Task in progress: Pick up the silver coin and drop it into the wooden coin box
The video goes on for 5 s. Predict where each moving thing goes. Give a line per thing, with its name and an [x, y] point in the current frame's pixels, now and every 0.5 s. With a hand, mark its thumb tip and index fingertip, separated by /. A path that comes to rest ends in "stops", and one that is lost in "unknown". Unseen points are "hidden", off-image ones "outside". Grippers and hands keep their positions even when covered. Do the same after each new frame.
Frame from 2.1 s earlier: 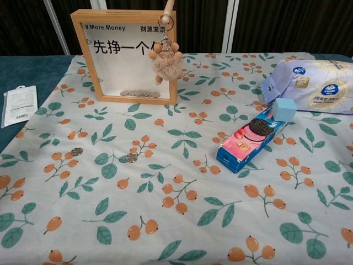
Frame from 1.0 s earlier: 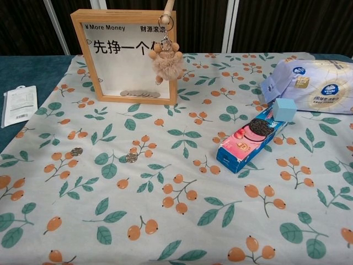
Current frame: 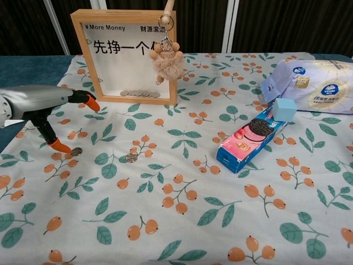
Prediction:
silver coin: [77, 151] [77, 151] [76, 151] [76, 151] [77, 150] [75, 148] [70, 143] [53, 103] hidden hidden hidden
robot hand with orange fingertips: [70, 151]/[98, 110] [73, 151]/[99, 111] [74, 155]/[99, 116] [76, 156]/[96, 124] [77, 155]/[84, 139] [76, 153]/[78, 144] [71, 147]/[72, 142] [57, 107]/[57, 104] outside outside outside

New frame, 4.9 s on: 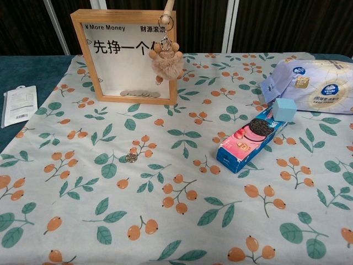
silver coin: hidden [119, 2] [124, 4] [127, 5] [127, 4] [129, 5] [129, 5] [127, 7] [141, 92] stops
robot hand with orange fingertips: outside [119, 5]/[121, 1] [123, 8]/[125, 4] [127, 10]/[130, 6] [126, 9]/[129, 5] [129, 9]/[131, 6] [129, 9]/[131, 6] [127, 12]/[130, 8] [127, 11]/[131, 8] outside [87, 88]/[97, 79]

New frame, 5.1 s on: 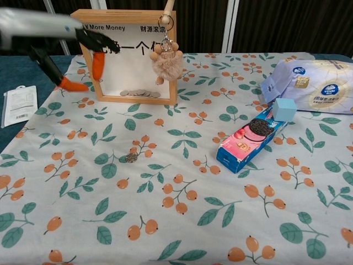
robot hand with orange fingertips: [87, 88]/[97, 79] [133, 160]/[143, 149] [134, 157]/[146, 141] [129, 158]/[144, 141] [129, 159]/[144, 142] [130, 161]/[145, 143] [131, 162]/[144, 144] [131, 163]/[141, 147] [131, 164]/[135, 152] [131, 164]/[132, 154] [131, 163]/[130, 154]

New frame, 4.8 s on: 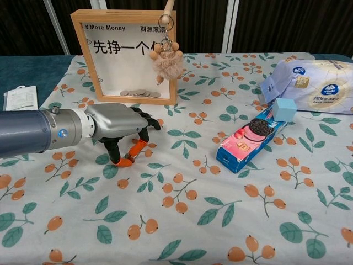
silver coin: [130, 158] [129, 156] [129, 156] [128, 157] [127, 154] [124, 145] [108, 104] hidden hidden hidden hidden
robot hand with orange fingertips: [131, 163]/[131, 155] [131, 162]/[130, 153] [131, 162]/[130, 153] [131, 161]/[127, 155] [131, 158]/[127, 152] [129, 149]/[124, 143] [113, 109]/[107, 102] outside outside outside outside

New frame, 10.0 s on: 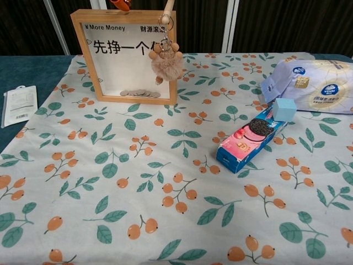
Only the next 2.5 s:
silver coin: [128, 3] [128, 6] hidden [161, 95] stops

